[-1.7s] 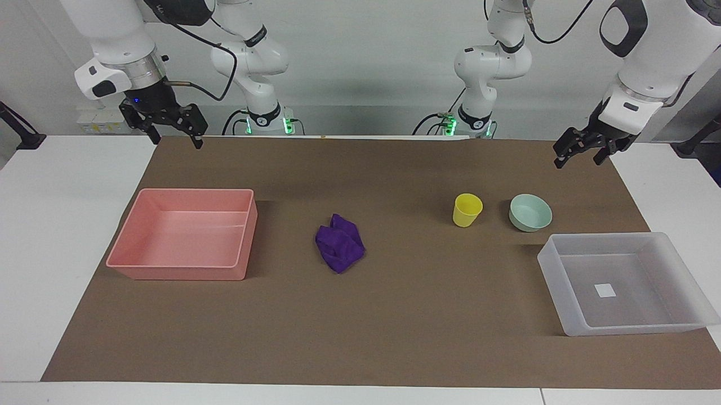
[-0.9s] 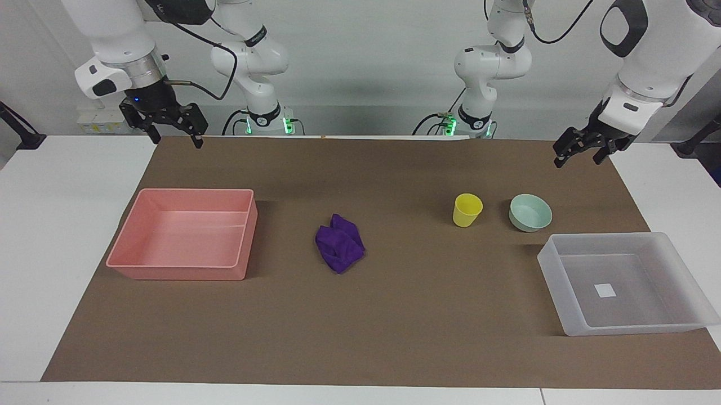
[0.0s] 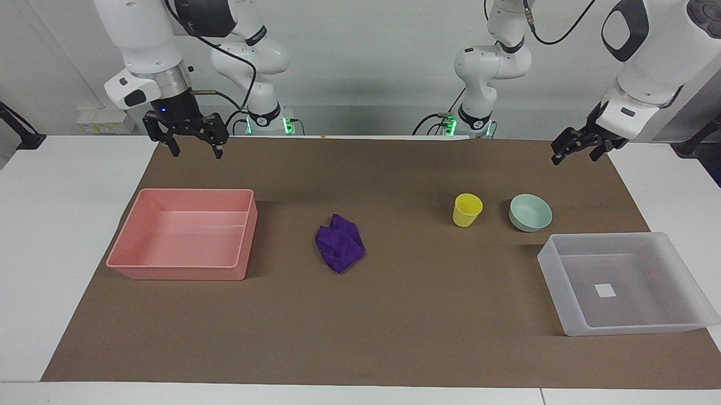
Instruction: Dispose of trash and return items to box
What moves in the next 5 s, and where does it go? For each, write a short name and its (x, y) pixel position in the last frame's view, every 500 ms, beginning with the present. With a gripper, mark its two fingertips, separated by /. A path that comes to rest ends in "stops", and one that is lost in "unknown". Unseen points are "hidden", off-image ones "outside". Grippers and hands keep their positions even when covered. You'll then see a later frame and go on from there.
purple cloth: (340, 243) (340, 243) (340, 243) (340, 244) (296, 217) (241, 192) (205, 207) (204, 230) stops
pale green bowl: (531, 213) (531, 213) (530, 212) (523, 204) (533, 197) (553, 191) (595, 220) (621, 267) (602, 281) stops
robot's left gripper: (560, 163)/(594, 158) (556, 179)/(586, 177) (530, 199)/(557, 197) (525, 204)/(533, 203) (543, 199)/(544, 199) (575, 186)/(576, 186) (631, 220)/(632, 220) (630, 266)/(631, 265) (615, 275)/(624, 271) (599, 241)/(628, 236) (515, 195)/(546, 193)
robot's right gripper: (195, 163)/(234, 163) (288, 217)/(322, 215) (326, 244)/(355, 241) (337, 248)/(343, 247) (309, 217)/(312, 217) (225, 190)/(229, 191) (191, 220)/(195, 220) (185, 227)/(207, 229) (191, 214)/(226, 216) (172, 169)/(211, 173) (163, 133)/(203, 137)

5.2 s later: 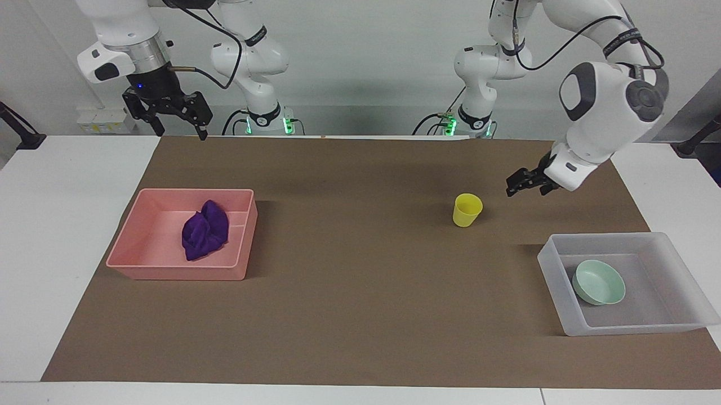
yellow cup: (467, 209) (467, 209) (468, 208) (494, 197) (510, 197) (616, 228) (604, 272) stops
robot's left gripper: (487, 194)/(517, 193) (466, 206)/(488, 206) (477, 211)/(478, 211) (507, 197)/(508, 197) (591, 204)/(592, 204) (631, 252)/(632, 251) (612, 266)/(614, 265) (612, 271)/(627, 260) (587, 218)/(620, 207) (563, 175)/(598, 167) (555, 157)/(592, 155)

